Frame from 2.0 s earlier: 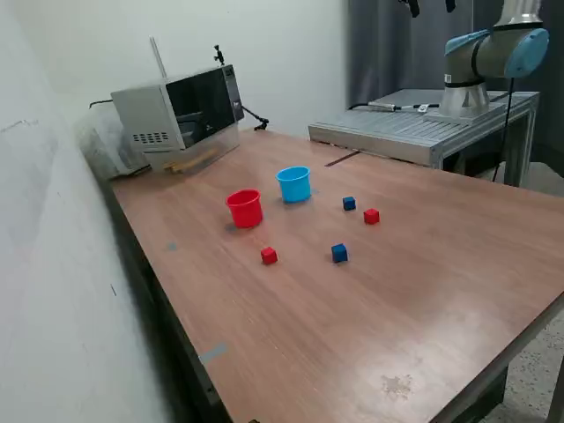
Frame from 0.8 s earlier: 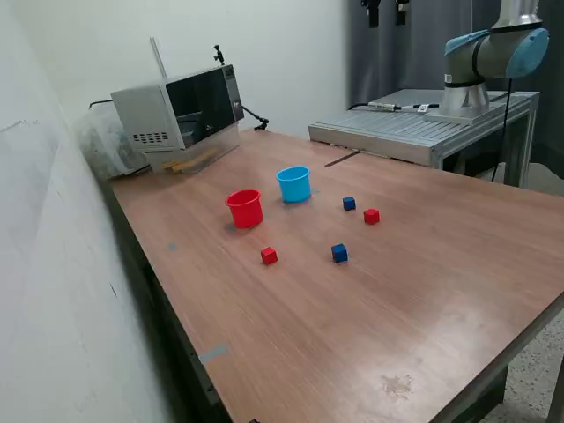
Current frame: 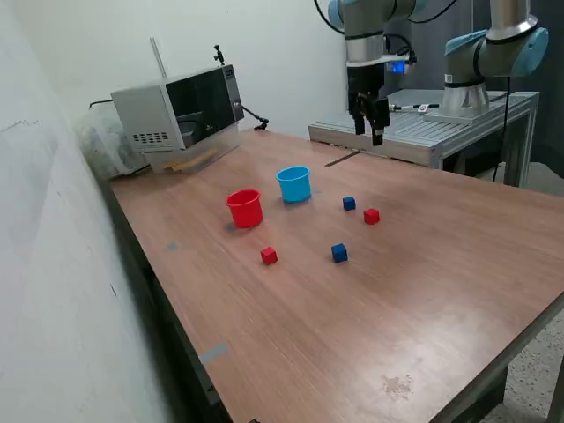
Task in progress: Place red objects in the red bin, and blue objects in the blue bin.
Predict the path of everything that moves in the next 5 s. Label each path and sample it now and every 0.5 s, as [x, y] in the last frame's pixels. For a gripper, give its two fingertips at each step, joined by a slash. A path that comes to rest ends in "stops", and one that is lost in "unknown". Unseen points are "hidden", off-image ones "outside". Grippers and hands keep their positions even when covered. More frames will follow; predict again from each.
blue cube: [349, 204] [349, 204] [349, 204] [349, 204] [349, 204] [349, 204] [349, 204] [349, 203] [345, 195] [329, 165] [297, 153]
gripper: [362, 132]/[378, 142] [359, 163]/[374, 177] [343, 178]/[352, 193] [343, 181]/[351, 196] [347, 182]/[357, 198] [345, 185]/[355, 200] [344, 190]/[354, 206] [345, 203]/[345, 203] [341, 195]/[341, 195] [326, 162]/[326, 162] [288, 151]/[288, 151]

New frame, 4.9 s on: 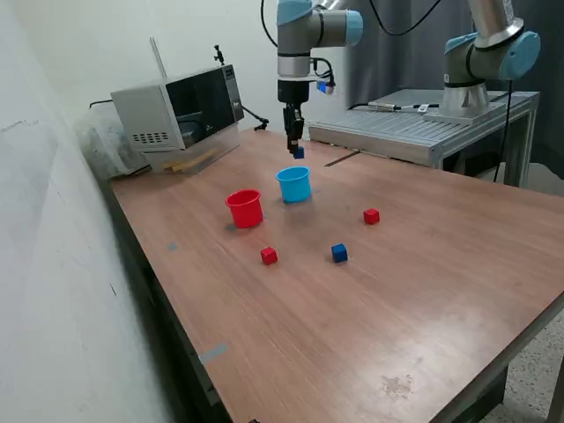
blue cube: [299, 152] [289, 153] [287, 172] hidden hidden hidden hidden hidden hidden hidden hidden
gripper: [293, 151]/[293, 151] [284, 151]/[284, 151] [281, 149]/[281, 149] [283, 136]/[290, 146] [323, 122]/[345, 130] [326, 136]/[342, 146] [351, 188]/[372, 205] [360, 217]/[383, 238] [337, 227]/[354, 248] [331, 234]/[346, 256] [339, 251]/[339, 251]

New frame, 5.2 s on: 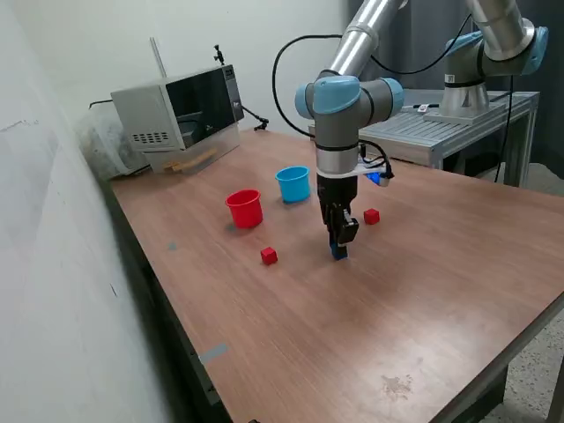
blue cube: [339, 251] [326, 206] [309, 157] [302, 151] [297, 155] [291, 160] [288, 163] hidden hidden hidden hidden
gripper: [340, 250]/[340, 250] [333, 198]/[333, 198] [307, 155]/[307, 155] [301, 149]/[301, 149] [297, 155]/[297, 155] [289, 159]/[289, 159] [286, 158]/[286, 158] [287, 138]/[295, 148] [318, 94]/[339, 99] [355, 86]/[382, 90] [372, 135]/[402, 141]

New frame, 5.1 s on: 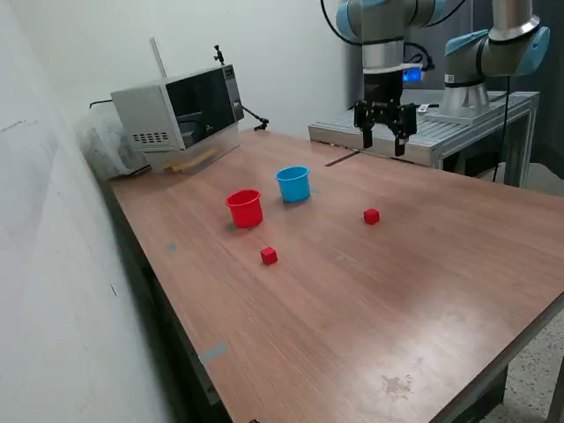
red cube: [371, 216] [371, 216] [371, 216] [371, 216] [371, 216] [369, 206] [363, 181] [357, 155] [327, 150] [281, 156] [251, 165]
gripper: [369, 149]/[398, 156] [360, 182]/[386, 192] [363, 189]/[389, 199] [362, 197]/[388, 208] [358, 200]/[384, 212] [366, 211]/[376, 215] [371, 214]/[371, 214] [361, 164]/[361, 164] [328, 129]/[328, 129] [260, 148]/[260, 148] [250, 163]/[250, 163]

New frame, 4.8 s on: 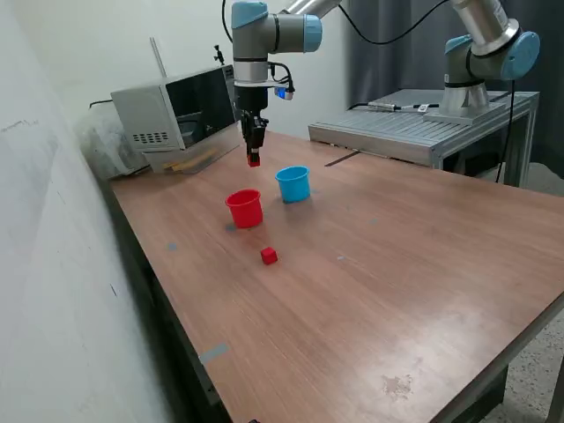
red cube: [253, 160] [248, 172] [243, 180] [247, 193] hidden hidden hidden hidden hidden hidden hidden
gripper: [253, 159]/[253, 159] [248, 170]/[248, 170] [243, 179]/[243, 179] [238, 168]/[245, 180] [235, 134]/[245, 144] [264, 107]/[287, 113] [264, 156]/[288, 165] [265, 219]/[287, 233] [266, 238]/[286, 255] [265, 251]/[273, 258] [267, 255]/[267, 255]

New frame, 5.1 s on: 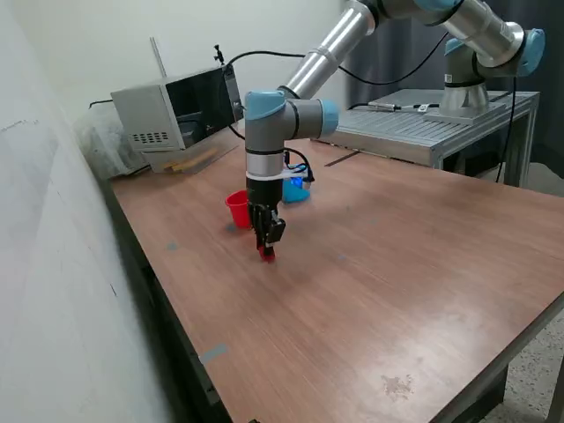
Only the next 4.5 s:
red cube: [267, 254] [242, 190] [234, 164] [239, 171] [242, 178] [242, 181] hidden hidden hidden hidden
gripper: [265, 252]/[265, 252] [238, 180]/[238, 180] [229, 158]/[229, 158] [237, 169]/[237, 169] [240, 179]/[240, 179] [241, 181]/[241, 181] [235, 169]/[247, 179] [272, 91]/[289, 95] outside outside

